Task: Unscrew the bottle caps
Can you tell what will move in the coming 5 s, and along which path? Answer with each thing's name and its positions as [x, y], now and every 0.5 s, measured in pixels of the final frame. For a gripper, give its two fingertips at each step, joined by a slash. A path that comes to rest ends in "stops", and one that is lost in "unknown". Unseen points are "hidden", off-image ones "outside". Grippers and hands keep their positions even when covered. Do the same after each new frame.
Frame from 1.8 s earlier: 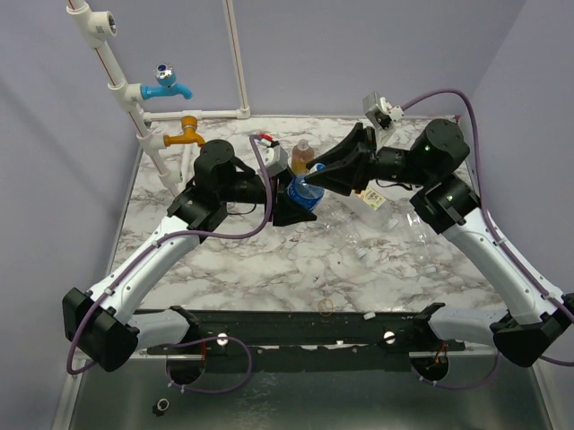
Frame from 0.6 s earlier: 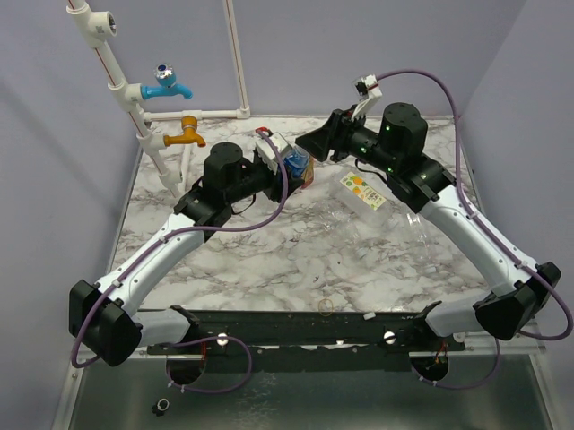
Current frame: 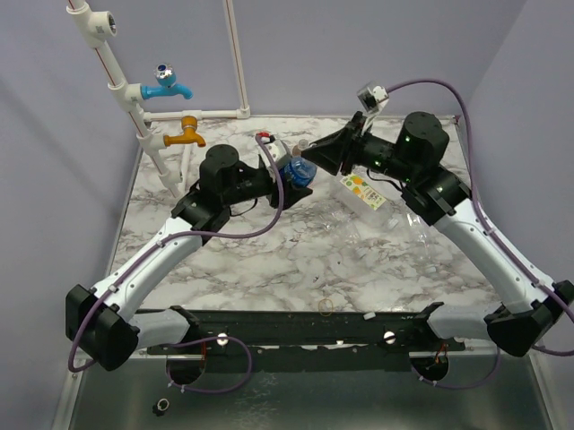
blue-label water bottle: [300, 173] [304, 191] [290, 184] [281, 178] [280, 176] [281, 176] [282, 178] [283, 186] [283, 192] [286, 190] [286, 181]
blue and white bottle cap: hidden [329, 159] hidden hidden hidden hidden [314, 262] stops
robot's left gripper: [302, 172]/[311, 188] [311, 198]/[314, 215] [295, 189]/[303, 204] [285, 182]/[295, 196] [285, 180]/[295, 194] [287, 180]/[296, 194] [288, 182]/[297, 196] [292, 191]/[298, 207] [291, 189]/[300, 217] [270, 186]/[289, 214] [255, 191]/[278, 217]
robot's right gripper: [303, 151]/[308, 146] [317, 163]/[320, 153] [314, 218]/[318, 212] [306, 236]/[311, 232] [301, 251]/[307, 247] [302, 262]/[318, 251] [296, 192]/[318, 170] [280, 188]/[298, 164] [281, 178]/[286, 171] [285, 167]/[291, 161] [283, 159]/[290, 154]

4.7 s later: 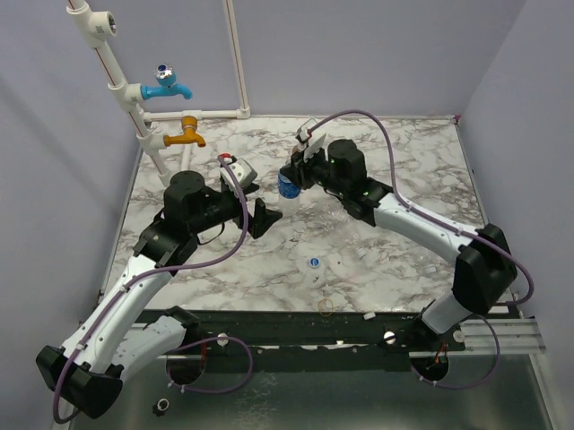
blue-label water bottle: [289, 186] [284, 177] [281, 169] stops
blue and white bottle cap: [361, 254] [361, 254] [361, 254] [361, 254] [361, 254] [361, 254] [356, 261] [351, 269] stops
robot's left gripper: [261, 187]/[282, 214] [254, 192]/[277, 218] [256, 195]/[278, 220] [258, 195]/[279, 221] [260, 193]/[281, 218] [268, 192]/[287, 218] [270, 192]/[289, 218] [272, 192]/[290, 218] [277, 188]/[289, 223] [278, 192]/[288, 227] [279, 194]/[290, 229]
robot's right gripper: [282, 168]/[289, 163] [278, 151]/[284, 146] [273, 154]/[281, 148] [263, 150]/[284, 135] [289, 158]/[316, 143] [322, 230]/[350, 226] [330, 239]/[358, 237] [334, 241]/[356, 240] [325, 217]/[342, 214] [326, 240]/[354, 236] [325, 250]/[354, 244]

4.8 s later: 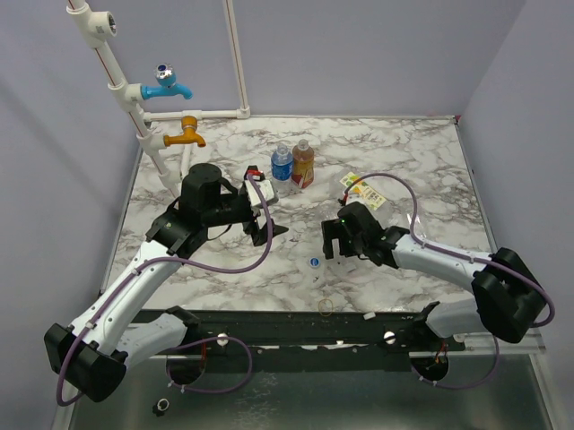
clear unlabeled plastic bottle: [339, 236] [337, 236] [336, 235] [320, 223] [298, 203] [296, 192] [292, 196] [290, 200] [287, 198] [284, 197] [281, 193]
blue and white bottle cap: [352, 267] [353, 267] [352, 267] [341, 258] [330, 239] [333, 228] [332, 229] [332, 230] [328, 227] [324, 224] [320, 211]
robot's left gripper: [279, 193]/[289, 228] [280, 194]/[290, 229] [280, 195]/[290, 230] [279, 193]/[286, 230] [286, 210]/[279, 237] [292, 189]/[289, 201] [293, 180]/[291, 185] [293, 185]/[292, 188] [297, 190]/[295, 194] [292, 187]/[290, 193] [283, 182]/[287, 201]
robot's right gripper: [324, 248]/[353, 243] [324, 247]/[353, 241] [329, 243]/[348, 239] [310, 233]/[329, 225] [289, 225]/[302, 214] [292, 206]/[298, 204] [295, 211]/[292, 214] [296, 213]/[291, 218] [292, 208]/[286, 213] [288, 198]/[284, 205] [299, 156]/[315, 147]

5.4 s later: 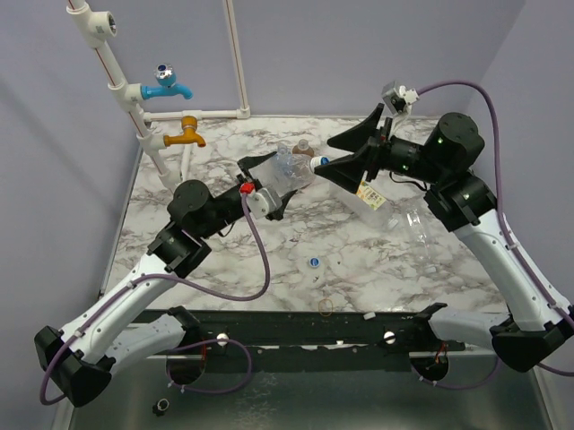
clear unlabeled plastic bottle: [285, 171] [296, 182] [297, 179] [298, 175] [297, 176] [296, 178] [295, 178] [295, 175] [295, 170] [296, 169] [305, 188]
robot's left gripper: [279, 155]/[297, 187] [289, 176]/[306, 204] [289, 172]/[308, 198] [291, 171]/[310, 195] [291, 169]/[314, 196] [290, 176]/[310, 201] [291, 177]/[310, 200] [292, 175]/[312, 196] [291, 173]/[312, 194] [291, 172]/[311, 192] [315, 188]/[322, 216]
robot's right gripper: [316, 166]/[328, 140] [315, 166]/[321, 138] [309, 152]/[317, 137] [308, 145]/[311, 140] [297, 153]/[301, 149] [297, 151]/[301, 146] [293, 153]/[301, 144] [292, 145]/[312, 131] [290, 143]/[302, 136] [291, 143]/[297, 139] [298, 168]/[297, 157]

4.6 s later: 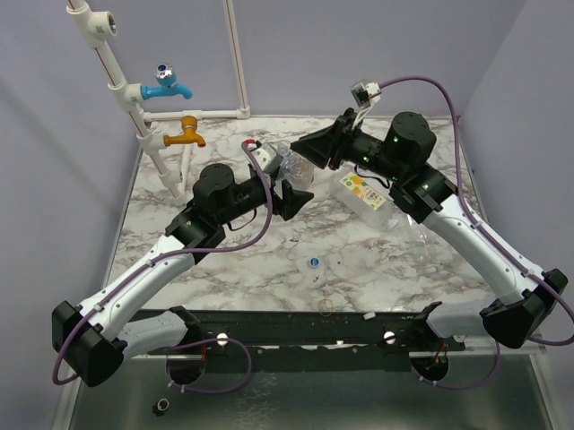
clear unlabeled plastic bottle: [296, 169] [307, 194] [302, 182] [296, 165] [295, 162] [300, 175] [301, 184] [293, 168] [288, 162] [288, 162] [297, 172]
blue and white bottle cap: hidden [315, 166] [311, 157] hidden hidden hidden [304, 158] [298, 147] hidden hidden [302, 147]
robot's left gripper: [294, 172]/[314, 194] [318, 195]/[321, 224] [311, 185]/[321, 213] [291, 159]/[312, 182] [288, 157]/[310, 179] [306, 170]/[321, 194] [319, 192]/[323, 220] [295, 166]/[313, 190] [281, 159]/[305, 179] [282, 162]/[305, 181] [298, 172]/[316, 194]
robot's right gripper: [292, 145]/[298, 140] [300, 180]/[297, 168] [299, 153]/[311, 124] [294, 135]/[312, 123] [294, 132]/[299, 128] [292, 148]/[294, 139] [301, 175]/[299, 163] [296, 137]/[315, 115] [285, 138]/[301, 125] [286, 136]/[289, 133] [295, 144]/[299, 138]

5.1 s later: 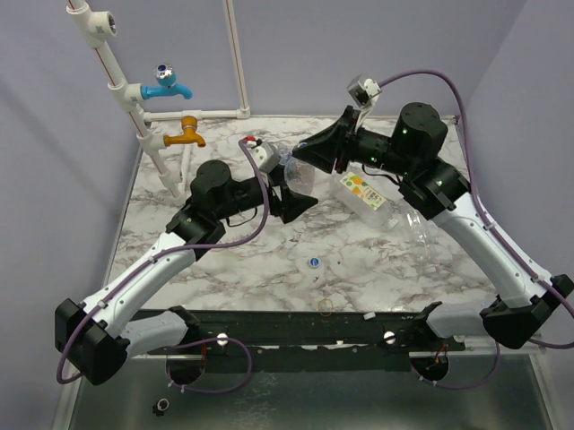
clear unlabeled plastic bottle: [299, 174] [304, 202] [296, 174] [288, 163] [288, 165] [291, 168] [297, 178] [306, 201] [298, 170] [291, 161] [291, 160]
blue and white bottle cap: [302, 147] [310, 175] [302, 150] hidden hidden hidden hidden [316, 176] [305, 146] [297, 136] [296, 135]
robot's left gripper: [303, 176]/[318, 199] [316, 201]/[318, 229] [296, 171]/[313, 194] [283, 165]/[305, 184] [282, 166]/[305, 185] [282, 166]/[305, 185] [303, 180]/[317, 204] [317, 206]/[317, 236] [295, 170]/[313, 192] [285, 164]/[307, 182] [284, 164]/[306, 183]
robot's right gripper: [296, 149]/[299, 143] [303, 184]/[301, 174] [297, 144]/[316, 121] [287, 137]/[303, 124] [282, 140]/[292, 133] [283, 142]/[289, 138] [292, 157]/[295, 150] [310, 190]/[306, 177] [300, 136]/[318, 117] [291, 139]/[305, 125] [289, 137]/[292, 134]

